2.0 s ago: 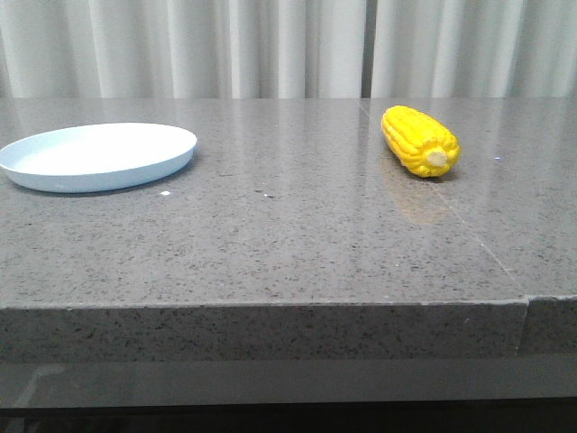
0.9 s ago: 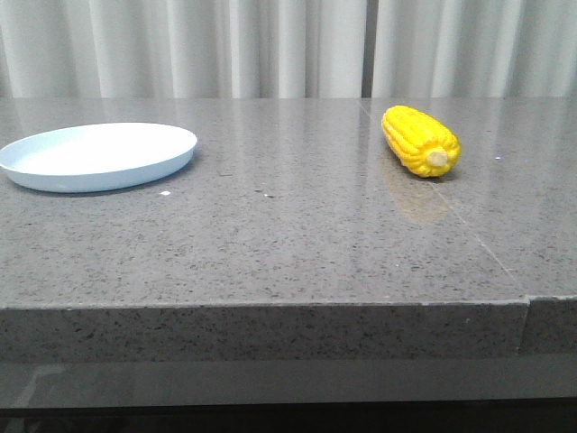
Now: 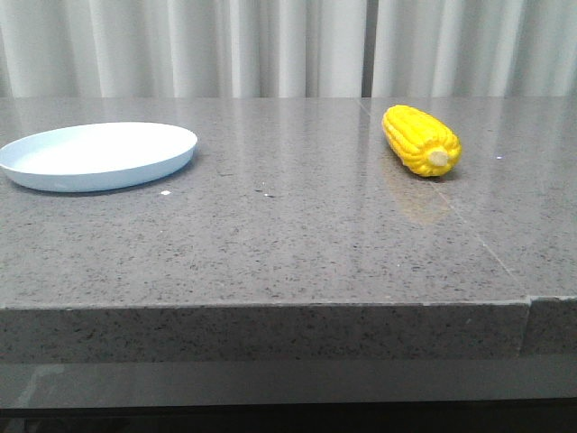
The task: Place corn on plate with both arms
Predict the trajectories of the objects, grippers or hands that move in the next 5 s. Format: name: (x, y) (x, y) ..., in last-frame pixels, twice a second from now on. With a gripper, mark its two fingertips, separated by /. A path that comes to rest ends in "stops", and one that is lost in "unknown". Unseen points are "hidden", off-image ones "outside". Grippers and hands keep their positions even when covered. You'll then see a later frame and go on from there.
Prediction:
light blue plate: (97, 157) (97, 157) (97, 157) (97, 157) (97, 157) (97, 157) (98, 157) (112, 159) (131, 151) (231, 106) (259, 135)
robot's left gripper: outside outside outside outside outside outside/(18, 80) outside/(54, 152) (19, 157)/(49, 158) (51, 136)/(54, 136) (146, 62)/(148, 61) (181, 125)/(190, 123)

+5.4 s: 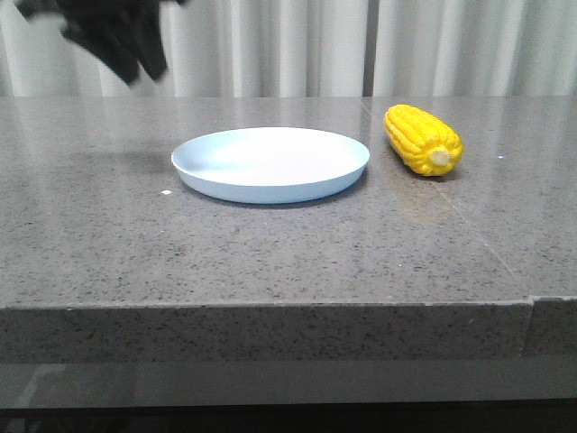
yellow corn cob: (421, 141) (421, 141) (421, 141) (421, 141) (421, 141) (421, 141) (421, 141) (420, 138) (326, 115) (273, 124) (266, 148)
robot's left gripper: (137, 68)/(159, 66) outside outside outside outside stops
robot's right gripper: outside outside outside outside outside (506, 52)/outside (399, 119)/(455, 132) (405, 120)/(439, 128) (330, 29)/(365, 51) (255, 114)/(290, 134) (253, 105)/(306, 132)

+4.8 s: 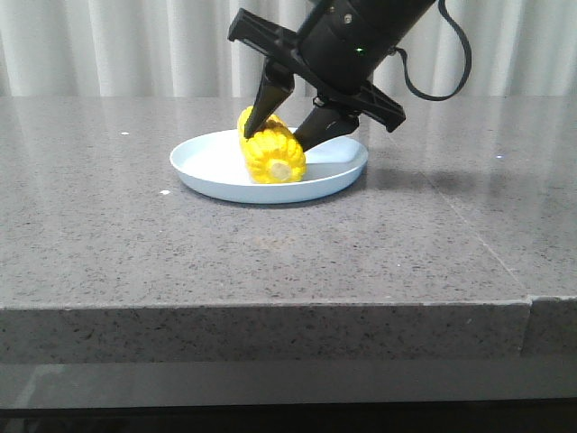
robot's right gripper: (255, 127)/(290, 146) (267, 23)/(331, 55) outside outside outside outside stops

